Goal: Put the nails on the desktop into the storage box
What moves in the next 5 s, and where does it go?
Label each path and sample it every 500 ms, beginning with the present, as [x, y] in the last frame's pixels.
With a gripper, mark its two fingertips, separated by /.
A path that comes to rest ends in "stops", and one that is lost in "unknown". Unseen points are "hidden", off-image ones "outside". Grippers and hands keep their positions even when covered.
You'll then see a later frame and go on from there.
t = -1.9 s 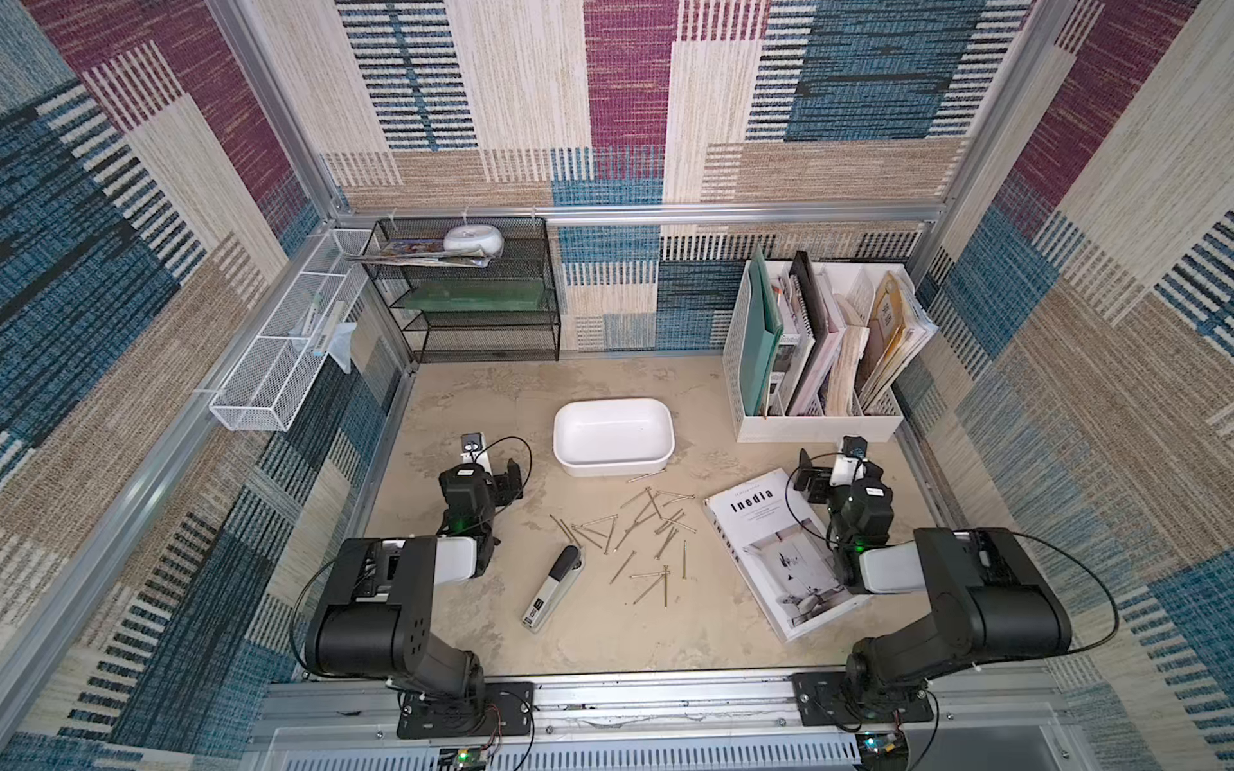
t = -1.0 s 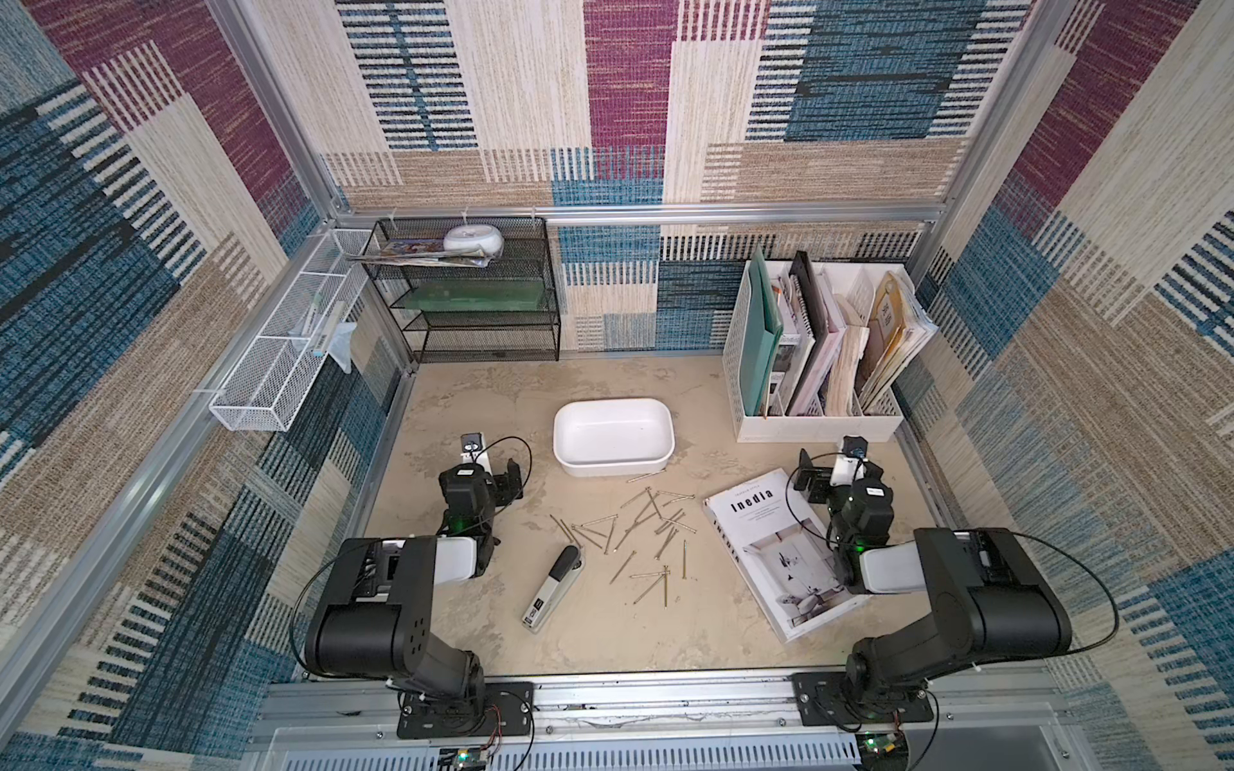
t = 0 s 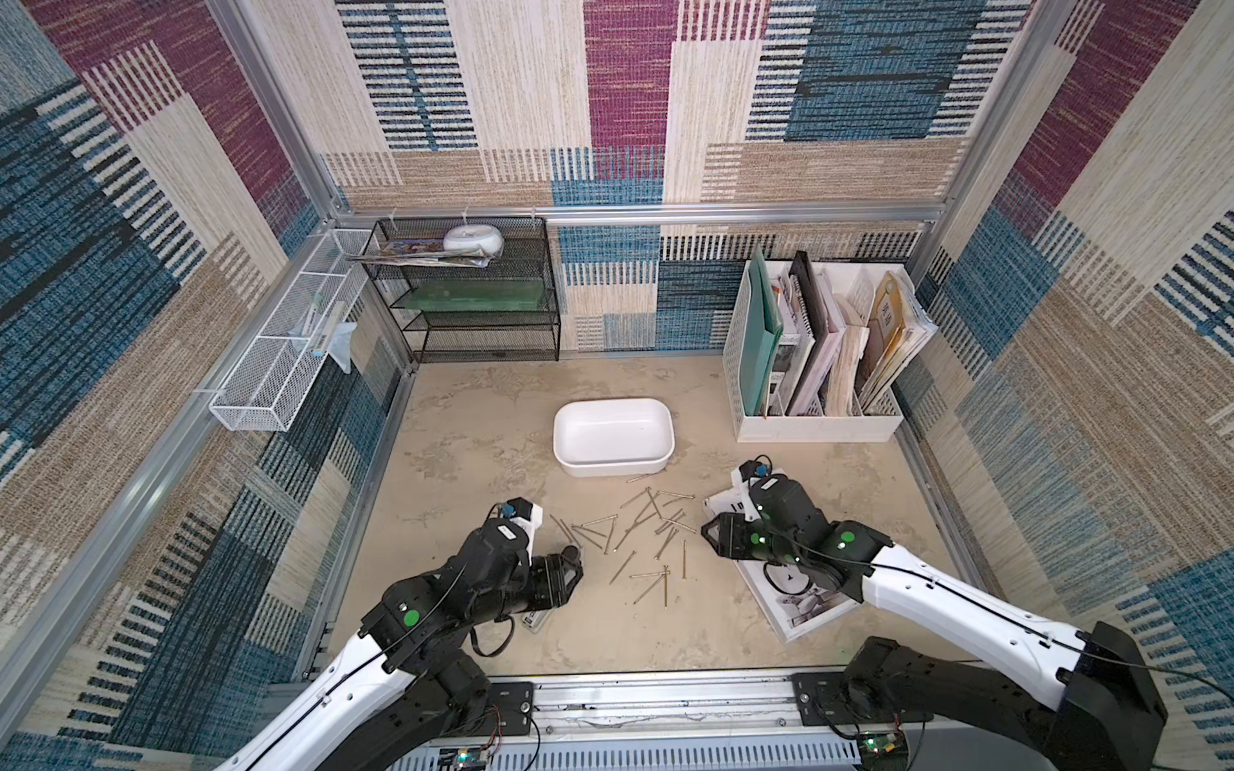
grey and black stapler: [551, 586] hidden hidden [511, 540] [503, 526] hidden hidden hidden hidden [488, 507] [488, 507]
white magazine: [789, 551] [789, 551] [839, 549] [890, 546] [911, 547] stops
robot's left gripper: [556, 577]/[581, 573] [560, 612]/[586, 607] [538, 593]/[561, 584] [502, 579]/[525, 563] [469, 561]/[492, 538] [479, 552]/[506, 527] [579, 534]/[591, 526] [533, 527]/[545, 516] [493, 529]/[513, 509] [526, 478]/[553, 457] [554, 446]/[581, 438]
robot's right gripper: [701, 532]/[722, 533] [704, 561]/[729, 567] [744, 533]/[769, 545] [793, 514]/[819, 532] [816, 506]/[841, 525] [807, 498]/[832, 516] [797, 497]/[822, 514] [792, 499]/[817, 515] [744, 501]/[771, 512] [707, 487]/[734, 491] [699, 478]/[726, 479]

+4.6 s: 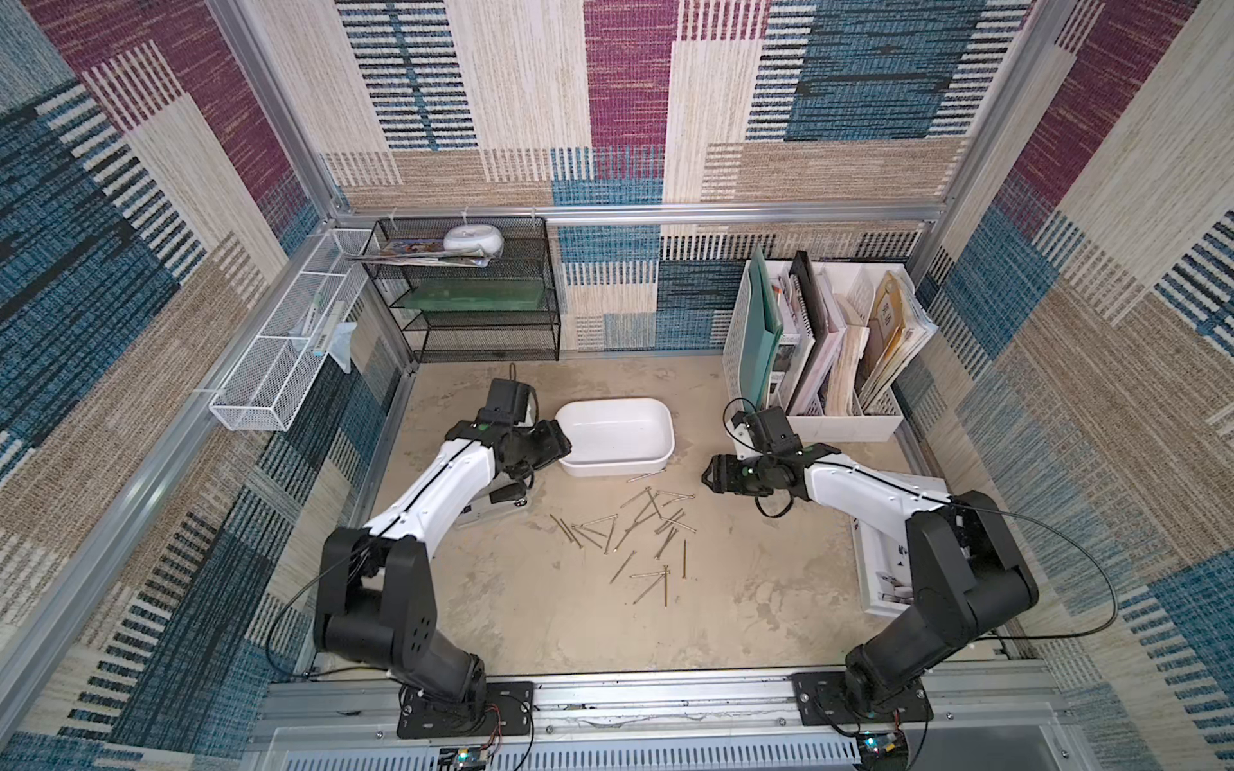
white storage box: [613, 436] [604, 430] [595, 425] [587, 423] [579, 439] [575, 446] stops
robot's left gripper: [543, 461]/[571, 444] [554, 449]/[581, 441] [562, 442]/[563, 442] [521, 425]/[525, 424] [515, 446]/[519, 445] stops
robot's right gripper: [702, 478]/[729, 481] [699, 478]/[726, 479] [697, 482]/[724, 482] [672, 459]/[698, 455] [673, 479]/[699, 468] [665, 491]/[684, 476] [665, 493]/[678, 483] [664, 479]/[665, 478] [671, 467]/[672, 466] [663, 445]/[673, 439] [676, 488]/[693, 477]

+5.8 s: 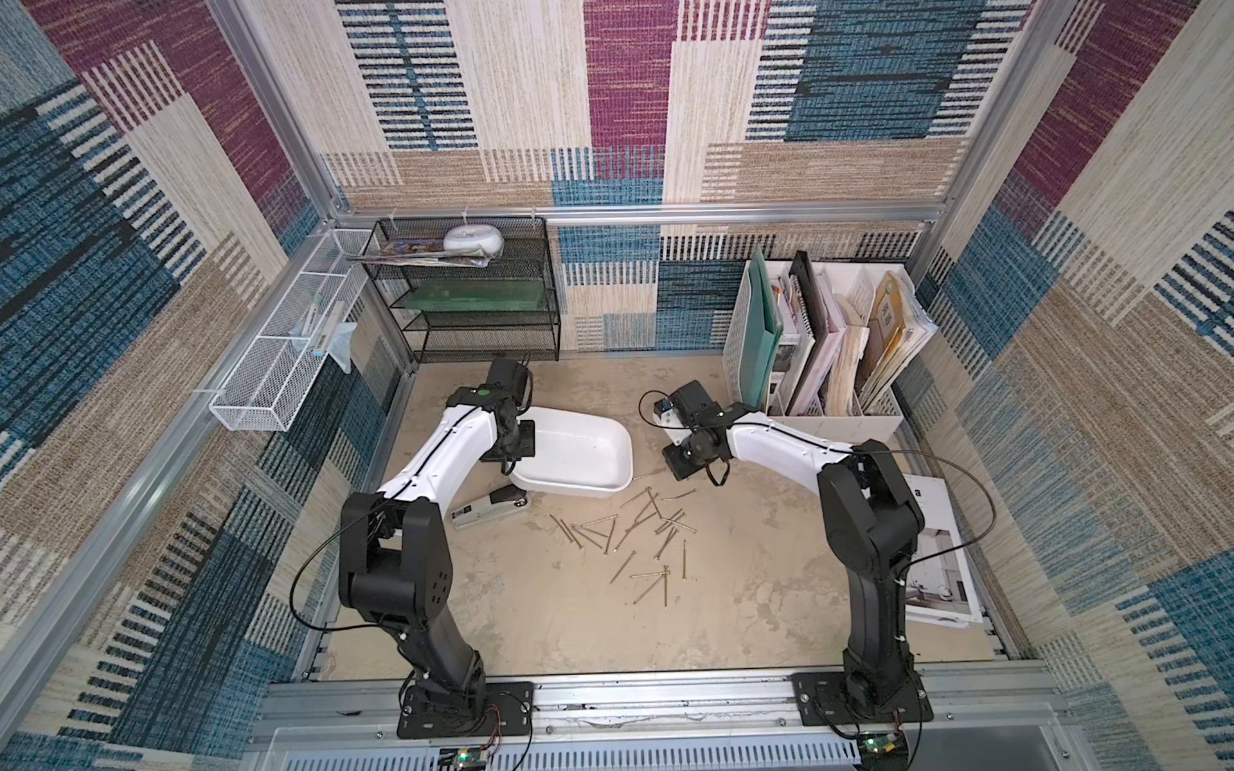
thin metal nail: hidden [607, 453] [590, 467] [581, 475] [600, 470] stops
robot's right gripper: [674, 463]/[676, 462] [619, 436]/[620, 436] [580, 458]/[581, 458] [578, 465]/[579, 466] [574, 441]/[589, 443] [649, 454]/[668, 453] [673, 507]/[691, 509] [671, 491]/[689, 495] [668, 472]/[684, 474] [668, 480]/[685, 480] [674, 489]/[688, 488]

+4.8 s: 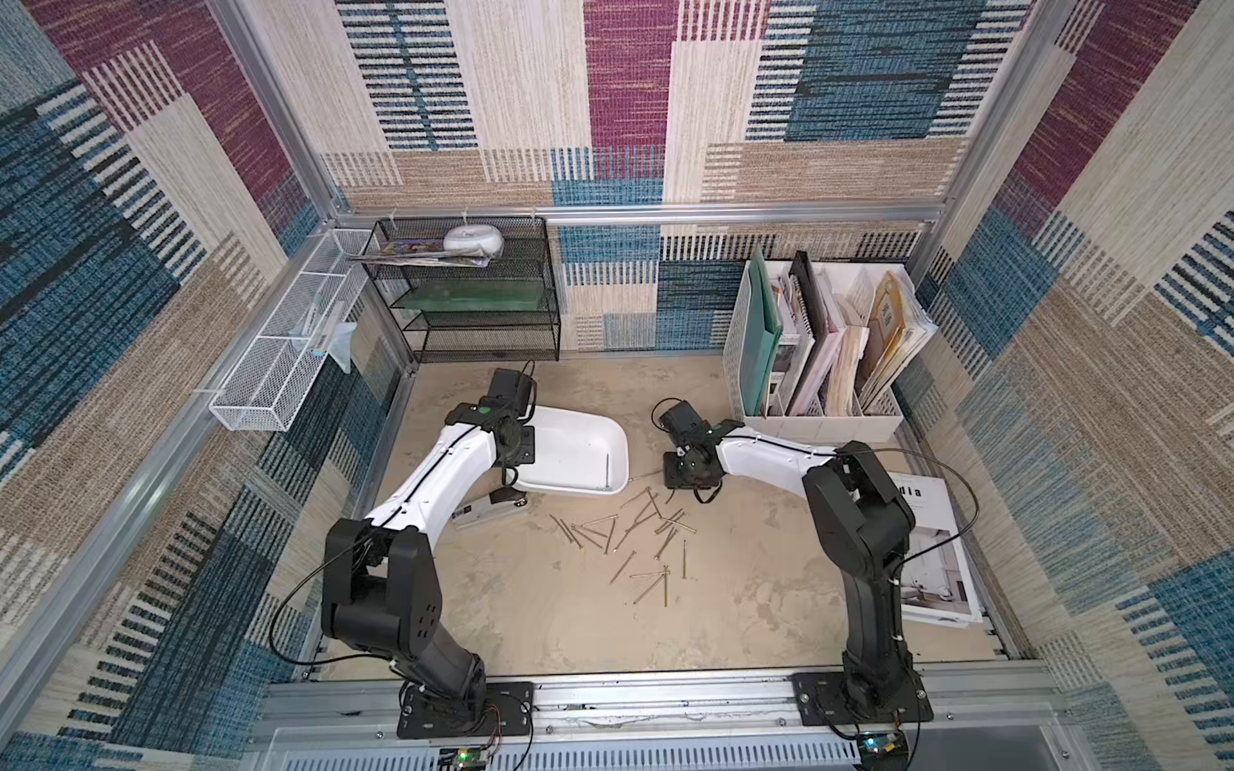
thin metal nail: [671, 495] [673, 496] [679, 499] [652, 482] [628, 477] [605, 472] stops
robot's right gripper: [671, 487]/[689, 487] [676, 490]/[679, 489] [674, 482]/[676, 481] [594, 448]/[596, 448] [573, 461]/[575, 461] [580, 437]/[594, 437] [647, 484]/[663, 485] [640, 461]/[655, 460] [651, 462]/[665, 450] [645, 476]/[656, 460] [646, 479]/[649, 475]

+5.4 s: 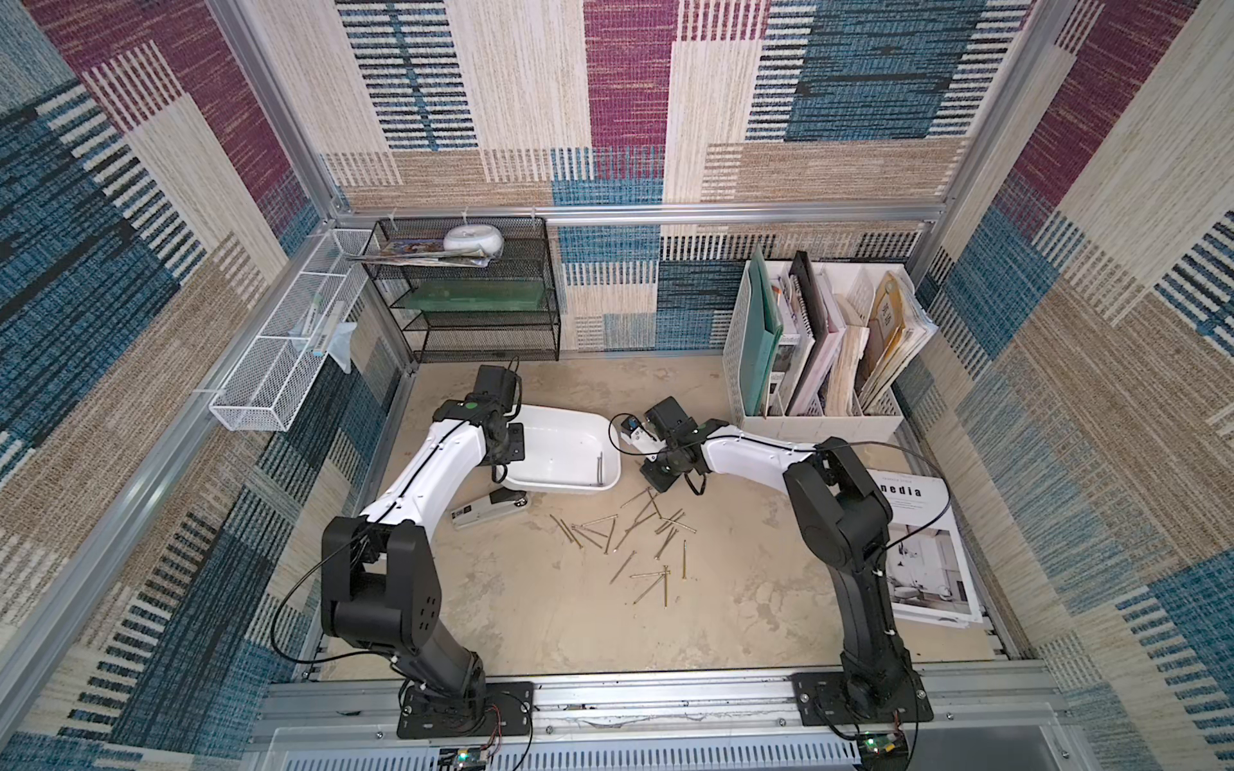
robot's left gripper: [497, 453]/[500, 453] [498, 453]/[501, 453] [499, 453]/[503, 452] [501, 453]/[505, 453] [499, 452]/[503, 452] [501, 446]/[505, 446] [505, 426]/[509, 427] [498, 452]/[502, 453] [495, 460]/[499, 460] stops
robot's right gripper: [655, 476]/[655, 475] [669, 451]/[670, 451] [595, 439]/[596, 439] [577, 429]/[578, 430] [619, 446]/[630, 445] [661, 500]/[676, 499] [662, 513]/[678, 511] [674, 523]/[691, 519] [675, 528]/[691, 521] [685, 534]/[689, 531] [699, 528]/[701, 527]

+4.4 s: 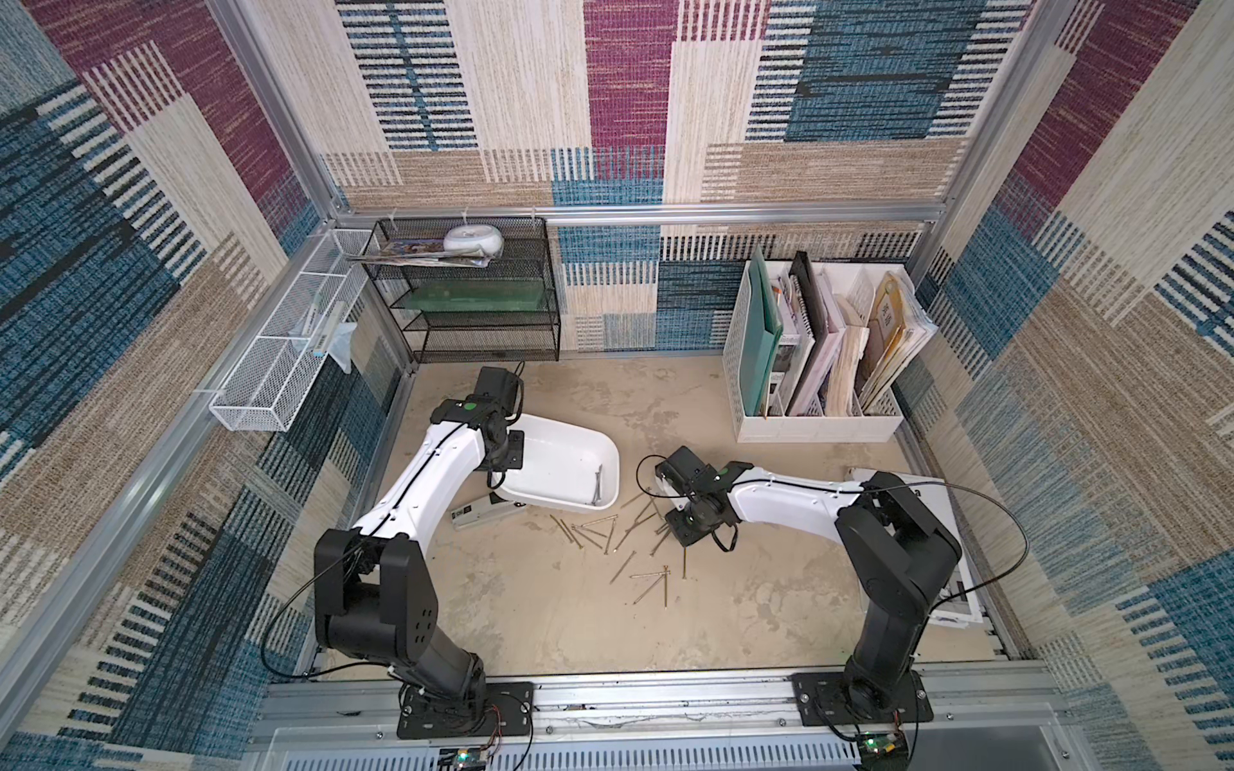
thin metal nail: [669, 524] [678, 529] [654, 501] [576, 475] [561, 478] [590, 486] stops
robot's right gripper: [683, 536]/[691, 531] [700, 536]/[701, 535] [650, 487]/[652, 486] [564, 474]/[566, 474] [561, 490]/[563, 491] [563, 474]/[576, 478] [656, 485]/[671, 488] [677, 531]/[693, 533] [665, 520]/[682, 523] [661, 515]/[677, 517] [667, 512]/[678, 511]

